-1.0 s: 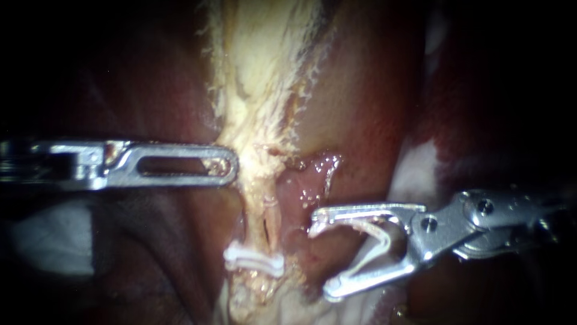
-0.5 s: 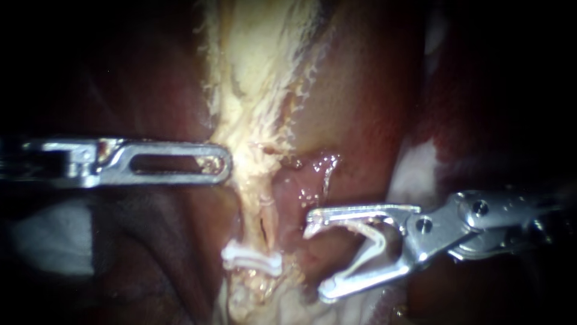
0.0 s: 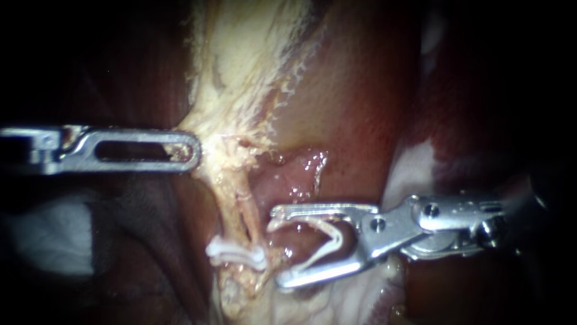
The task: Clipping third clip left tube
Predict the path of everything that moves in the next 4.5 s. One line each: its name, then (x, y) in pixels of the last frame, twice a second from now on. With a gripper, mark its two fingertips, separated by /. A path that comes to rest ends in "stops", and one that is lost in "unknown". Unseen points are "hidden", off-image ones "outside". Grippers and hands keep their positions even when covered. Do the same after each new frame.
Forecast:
white surgical clip: (312, 243) (279, 239) (269, 238) (259, 239) (242, 246) (223, 251) (217, 247) (221, 233) (225, 227) (220, 224)
white surgical clip: (236, 255) (235, 255) (232, 253) (233, 258) (230, 262) (224, 263) (226, 261) (235, 263) stops
left gripper: (200, 152)/(196, 148) (199, 157)/(195, 153) (202, 166)/(197, 162) (206, 173)/(201, 169) (208, 175)/(203, 170) stops
right gripper: (271, 213)/(279, 284) (244, 215)/(248, 278) (234, 214)/(241, 274) (230, 215)/(230, 275) (212, 222)/(210, 283) (187, 228)/(188, 287) (181, 225)/(181, 278) (187, 209)/(184, 260) (190, 202)/(189, 254) (181, 217)/(181, 233)

